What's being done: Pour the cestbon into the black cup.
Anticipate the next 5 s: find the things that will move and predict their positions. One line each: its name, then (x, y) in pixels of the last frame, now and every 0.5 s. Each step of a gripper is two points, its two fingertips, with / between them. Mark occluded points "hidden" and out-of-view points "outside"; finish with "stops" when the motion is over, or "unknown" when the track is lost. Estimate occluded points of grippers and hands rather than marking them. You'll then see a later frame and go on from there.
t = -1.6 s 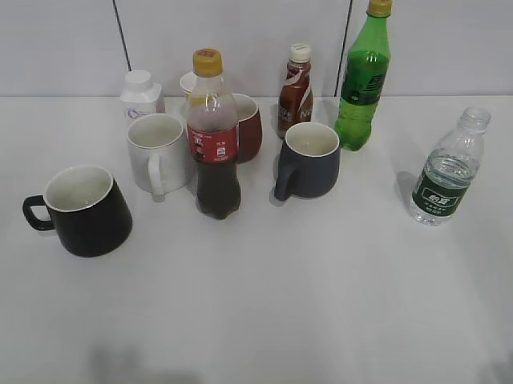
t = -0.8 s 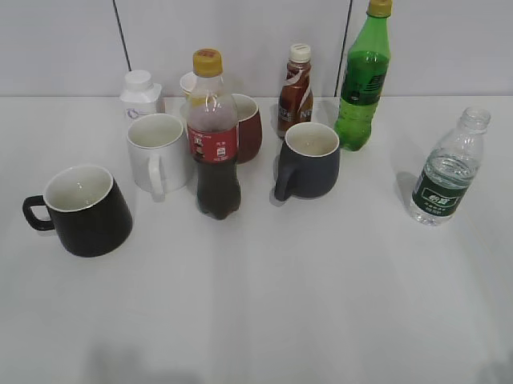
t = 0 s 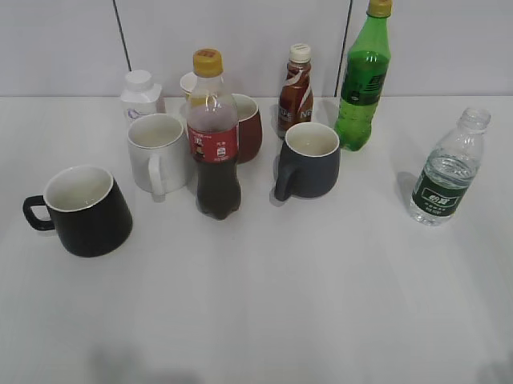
black mug: (85, 210) (85, 210) (85, 210) (85, 210) (85, 211) (85, 210) (89, 208) (89, 204) (73, 196) (64, 198) (64, 198)
robot's left gripper: outside outside outside/(14, 214) (2, 214)/(32, 219) (12, 232)/(42, 235) (21, 204)/(50, 207) (46, 199)/(65, 201) (57, 193)/(61, 193) (35, 176)/(39, 177) (26, 174)/(31, 175) (26, 174)/(31, 175)
robot's right gripper: outside outside outside outside outside outside outside outside outside (511, 141)/outside (438, 219)/(483, 215)

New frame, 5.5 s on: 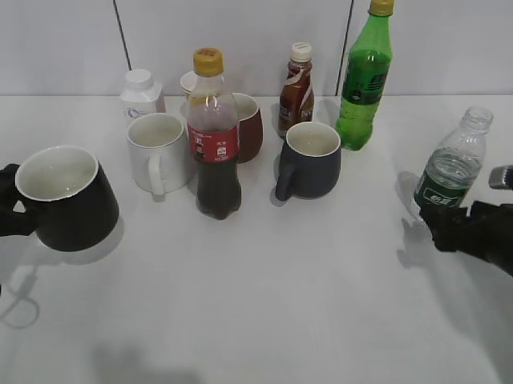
black mug: (64, 198) (71, 201) (126, 181) (201, 180) (231, 164) (247, 165) (255, 167) (256, 169) (256, 169) (256, 169) (246, 140)
clear Cestbon water bottle: (451, 169) (450, 165) (439, 165) (378, 119) (345, 85) (346, 86) (349, 93) (348, 85) (345, 72) (345, 70) (368, 67)
robot's left gripper: (28, 174)/(32, 175) (34, 175)/(38, 176) (92, 145)/(96, 147) (186, 133)/(190, 136) (191, 114)/(195, 117) (223, 124)/(226, 127) (224, 121)/(227, 124) (223, 124)/(227, 126) (224, 124)/(227, 126) (224, 123)/(227, 126) (224, 118)/(227, 121)
robot's right gripper: (428, 212)/(474, 212) (420, 166)/(452, 164) (405, 174)/(438, 160) (343, 141)/(368, 105) (336, 101)/(350, 54) (332, 111)/(335, 61) (339, 109)/(332, 60) (343, 104)/(331, 56) (343, 86)/(329, 38) (343, 85)/(330, 37) (332, 98)/(334, 47)

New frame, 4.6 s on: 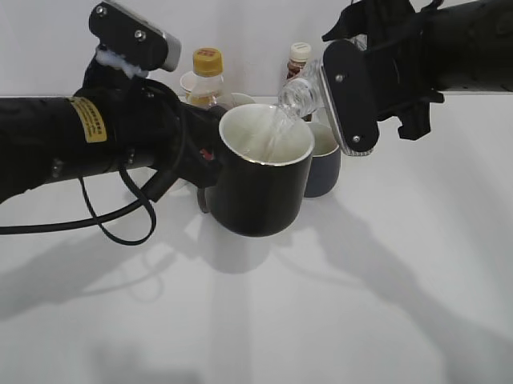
black mug: (256, 169) (245, 136) (234, 103) (163, 103) (52, 123) (48, 152) (64, 183) (76, 205) stops
clear Cestbon water bottle: (345, 70) (371, 66) (397, 62) (425, 72) (455, 91) (448, 119) (434, 148) (424, 170) (426, 173) (428, 177) (428, 177)
robot's left gripper: (224, 123)/(227, 126) (223, 114)/(227, 117) (214, 82)/(218, 85) (74, 23)/(79, 25) outside (17, 136)/(22, 136) (39, 194)/(42, 194) (37, 197)/(44, 197) (27, 210)/(47, 210) (13, 202)/(43, 203) outside/(21, 194)
robot's right gripper: (344, 85)/(330, 37) (331, 100)/(334, 49) (320, 61)/(355, 24) (427, 102)/(471, 86) (427, 97)/(470, 89) (410, 130)/(449, 124) (401, 155)/(437, 150) (396, 171)/(432, 167) (399, 176)/(436, 173) (400, 163)/(444, 159) (413, 126)/(463, 121)

